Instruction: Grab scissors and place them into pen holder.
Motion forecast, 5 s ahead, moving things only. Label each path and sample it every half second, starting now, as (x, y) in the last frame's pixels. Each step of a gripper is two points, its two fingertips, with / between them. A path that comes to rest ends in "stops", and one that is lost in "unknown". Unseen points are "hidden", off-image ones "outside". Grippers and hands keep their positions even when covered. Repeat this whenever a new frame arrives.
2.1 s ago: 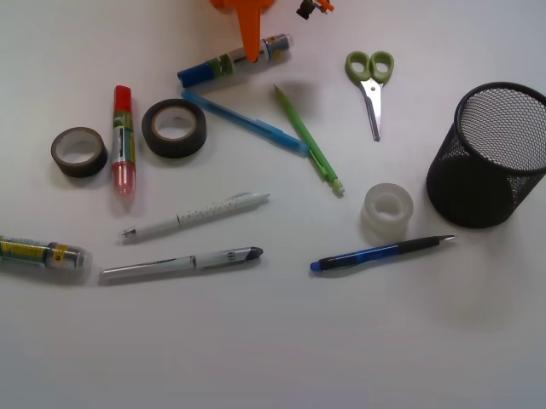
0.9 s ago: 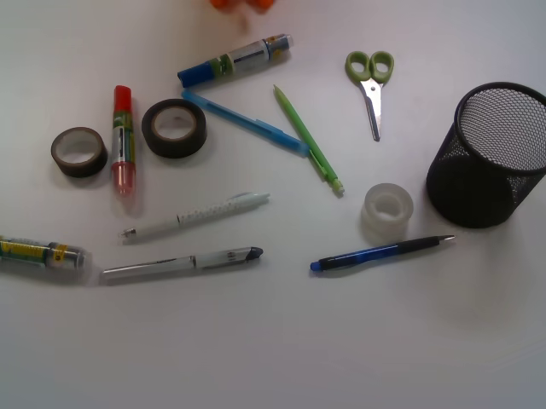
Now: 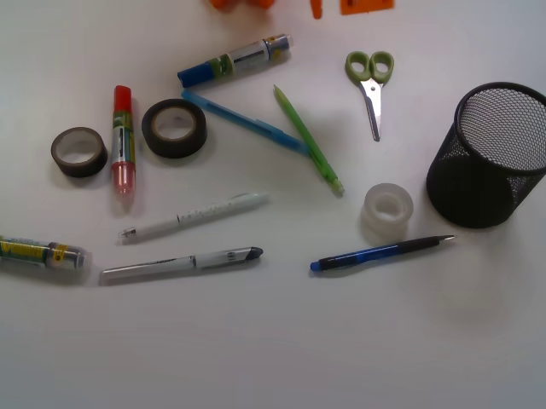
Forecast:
green-handled scissors: (370, 87) (370, 87) (370, 87) (370, 87) (370, 87) (383, 92) (406, 101) (409, 108) (373, 111) (354, 96) (354, 96)
orange gripper: (317, 17)/(358, 2) (346, 37)/(388, 29) (362, 49)/(388, 44) (361, 55)/(387, 49) (360, 60)/(386, 54) (373, 70)/(395, 64) (392, 82)/(409, 76) (392, 91)/(407, 82) (355, 78)/(368, 71) (334, 30)/(346, 26) (308, 53)/(341, 33)

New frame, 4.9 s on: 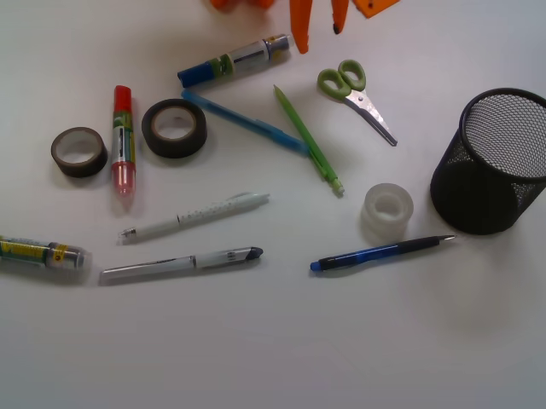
green-handled scissors: (354, 96) (354, 96) (354, 96) (354, 96) (354, 96) (356, 98) (350, 84) (340, 49) (386, 14) (491, 30) (525, 64)
orange gripper: (303, 52)/(337, 32) (327, 56)/(356, 33) (331, 69)/(357, 50) (336, 83)/(357, 67) (332, 88)/(351, 76) (336, 91)/(354, 81) (330, 76)/(345, 65) (317, 42)/(333, 30) outside (454, 33)/(465, 22) (495, 65)/(503, 51)

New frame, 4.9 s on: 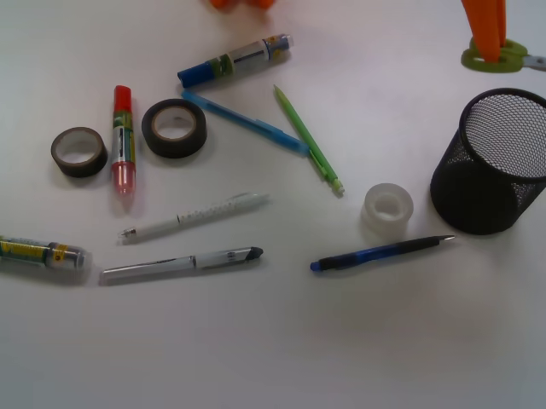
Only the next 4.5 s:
green-handled scissors: (524, 60) (532, 81) (540, 102) (534, 125) (507, 152) (479, 179) stops
orange gripper: (491, 61)/(500, 48) (511, 80)/(517, 63) (531, 99)/(535, 79) (524, 111)/(530, 89) (477, 112)/(491, 90) (431, 113)/(453, 90) (241, 25)/(268, 22) (195, 20)/(224, 28) (263, 52)/(269, 52) (273, 57)/(273, 55)

